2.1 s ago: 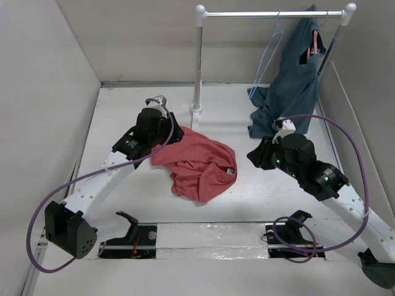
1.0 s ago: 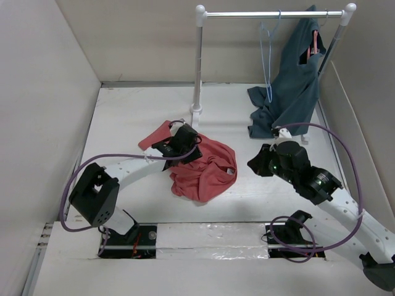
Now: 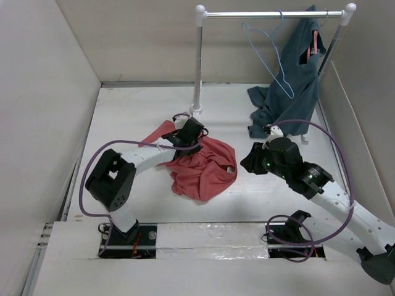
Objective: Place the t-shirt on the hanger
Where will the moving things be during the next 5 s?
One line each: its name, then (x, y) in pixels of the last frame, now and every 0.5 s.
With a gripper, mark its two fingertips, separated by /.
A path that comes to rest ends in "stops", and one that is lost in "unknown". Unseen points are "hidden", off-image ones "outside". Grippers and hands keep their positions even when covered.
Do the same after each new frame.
red t-shirt: (195, 163) (195, 161) (194, 159) (194, 159) (193, 158) (196, 160) (201, 163) stops
robot's left gripper: (195, 148)/(196, 147) (193, 135)/(195, 134) (198, 119)/(200, 119) (199, 123)/(201, 123) (200, 119)/(202, 119) (203, 92)/(213, 91) (233, 148)/(235, 148) (241, 159)/(246, 162) (241, 158)/(247, 166) (242, 155)/(244, 157) (241, 155)/(246, 161)
robot's right gripper: (241, 161)/(245, 161) (232, 158)/(232, 158) (213, 155)/(221, 153) (204, 144)/(210, 142) (208, 141)/(208, 141) (225, 132)/(225, 132) (254, 153)/(254, 153) (269, 153)/(274, 156) (264, 150)/(270, 153) (262, 150)/(267, 152) (265, 144)/(270, 146)

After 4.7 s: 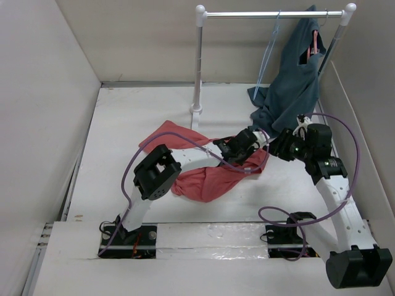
red t-shirt: (203, 163) (203, 163) (202, 163) (194, 164) (190, 163) (192, 161) stops
robot's left gripper: (242, 154)/(244, 157) (238, 152)/(243, 158) (189, 138)/(202, 140) (186, 144)/(188, 144) (162, 151)/(164, 150) (164, 125)/(170, 123) (213, 129)/(215, 130) (221, 149)/(226, 152) (225, 142)/(229, 146) (227, 140)/(230, 143) (228, 142)/(232, 145)
robot's right gripper: (263, 147)/(268, 149) (265, 144)/(270, 146) (239, 165)/(243, 165) (203, 194)/(216, 189) (214, 185)/(214, 185) (227, 193)/(229, 192) (246, 160)/(246, 160) (260, 154)/(260, 154) (259, 158)/(259, 158) stops

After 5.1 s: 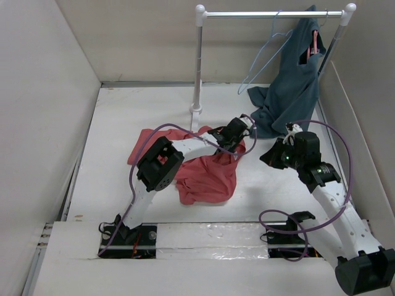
light blue wire hanger: (267, 55) (267, 55) (266, 55) (267, 55) (266, 55) (266, 55) (266, 55) (263, 56) (274, 54) (275, 76) (265, 131)
robot's left gripper: (229, 142)/(233, 145) (234, 140)/(238, 144) (237, 138)/(238, 140) (234, 138)/(235, 139) (233, 122)/(235, 123) (234, 128)/(236, 129) (229, 128)/(231, 129) (226, 129)/(228, 129) (223, 126)/(225, 127) (221, 117)/(223, 118) (226, 112)/(228, 112)
robot's right gripper: (260, 157)/(260, 157) (259, 156)/(259, 156) (258, 155)/(260, 155) (259, 151)/(259, 151) (268, 73)/(280, 76) (256, 51)/(266, 56) (255, 51)/(263, 55) (253, 57)/(253, 57) (267, 57)/(267, 57) (266, 84)/(266, 84) (262, 149)/(262, 149)

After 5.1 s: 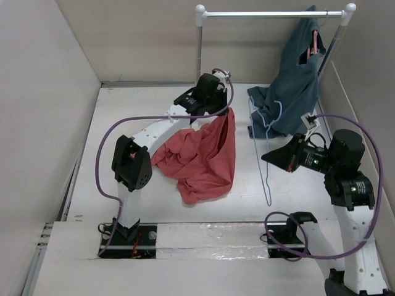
red t-shirt: (196, 155) (196, 154) (195, 154) (194, 154) (189, 149) (194, 131) (198, 126) (197, 125) (201, 127) (197, 129) (197, 129)
light blue wire hanger: (264, 142) (254, 168) (241, 158) (230, 141) (218, 123) (212, 107) (211, 102) (214, 101) (211, 108) (202, 112) (202, 110)
robot's left gripper: (226, 110)/(228, 111) (228, 107)/(230, 108) (225, 110)/(227, 110) (225, 109)/(227, 110) (222, 109)/(224, 109) (205, 107)/(216, 108) (181, 77)/(197, 70) (201, 75)/(217, 67) (220, 81)/(222, 80) (210, 86)/(212, 85) (211, 84)/(213, 82)
robot's right gripper: (261, 155)/(261, 155) (255, 176)/(255, 176) (241, 165)/(241, 165) (231, 146)/(231, 146) (215, 131)/(215, 131) (205, 116)/(205, 116) (209, 120)/(209, 120) (212, 121)/(212, 121) (206, 126)/(206, 126) (216, 128)/(221, 124) (224, 157)/(233, 154)

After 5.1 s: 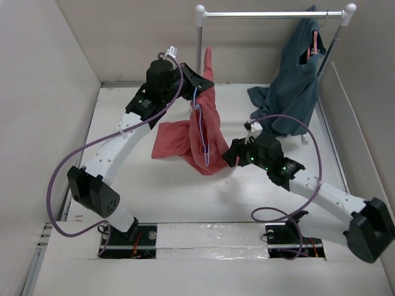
red t-shirt: (197, 129) (195, 124) (194, 118) (196, 134) (195, 145) (193, 163) (194, 164) (195, 163) (195, 160) (197, 161) (197, 166)
light blue wire hanger: (202, 109) (200, 96) (198, 79) (200, 104) (201, 122) (197, 126) (197, 135) (198, 132) (199, 124) (201, 129) (203, 136)
robot's left gripper: (211, 84)/(213, 83) (207, 76)/(209, 74) (203, 49)/(204, 47) (204, 94)/(205, 92) (207, 99)/(208, 97) (207, 110)/(208, 108) (208, 115)/(209, 113) (210, 113)/(211, 111) (209, 100)/(210, 99) (213, 105)/(214, 103) (219, 118)/(219, 117)
robot's right gripper: (221, 156)/(231, 152) (220, 156)/(220, 156) (221, 177)/(221, 177) (211, 162)/(211, 162) (195, 135)/(195, 135) (208, 179)/(212, 177) (203, 158)/(203, 158) (198, 154)/(204, 153) (201, 156)/(201, 156) (198, 144)/(198, 144) (200, 141)/(200, 141)

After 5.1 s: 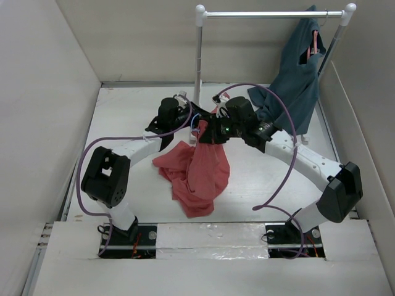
red t-shirt: (197, 166) (196, 168) (196, 167) (196, 165) (196, 165) (196, 165) (198, 163) (203, 162) (214, 163) (219, 167) (221, 166)
light blue wire hanger: (204, 137) (202, 140) (203, 138) (204, 133) (203, 132) (202, 132) (211, 130) (223, 129) (230, 132) (233, 136) (235, 136)
robot's left gripper: (218, 118)/(219, 117) (216, 124)/(216, 122) (218, 122)/(218, 119) (219, 114)/(219, 112) (218, 114)/(218, 112) (217, 113)/(216, 111) (214, 114)/(214, 111) (210, 103)/(212, 90) (196, 80)/(209, 74) (196, 81)/(203, 78) (196, 77)/(198, 76)
robot's right gripper: (200, 139)/(200, 139) (201, 145)/(208, 145) (201, 148)/(215, 145) (196, 170)/(205, 167) (195, 170)/(197, 169) (190, 158)/(195, 157) (194, 153)/(194, 153) (214, 145)/(214, 145) (222, 150)/(222, 150) (226, 154)/(226, 154) (229, 154)/(229, 154)

